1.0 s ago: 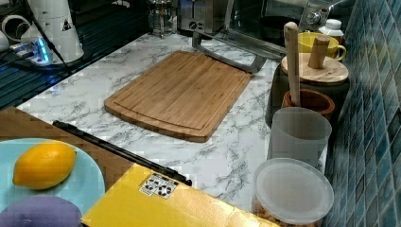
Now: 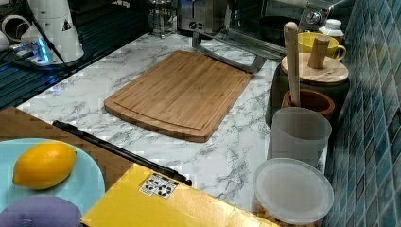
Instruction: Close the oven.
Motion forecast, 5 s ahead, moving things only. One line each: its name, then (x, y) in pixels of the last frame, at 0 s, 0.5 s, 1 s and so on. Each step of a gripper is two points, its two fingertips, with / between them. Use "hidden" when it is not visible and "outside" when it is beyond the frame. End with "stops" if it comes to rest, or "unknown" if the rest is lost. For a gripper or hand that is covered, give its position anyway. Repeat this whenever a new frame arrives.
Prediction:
glass toaster oven door: (239, 46) (239, 46) (239, 46) (239, 46) (239, 46) (239, 46) (239, 46) (239, 46) (239, 46) (239, 46) (246, 37)
robot gripper: outside outside (214, 48)/(217, 47) (214, 47)/(218, 46) (216, 48)/(219, 48) (218, 53)/(222, 53) (220, 58)/(224, 58) (221, 56)/(224, 55) (221, 54)/(225, 53) (222, 53)/(225, 53) outside

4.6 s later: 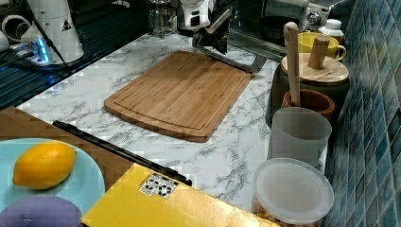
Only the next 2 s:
glass toaster oven door: (239, 46) (248, 35) (257, 23) (261, 20) (264, 18)

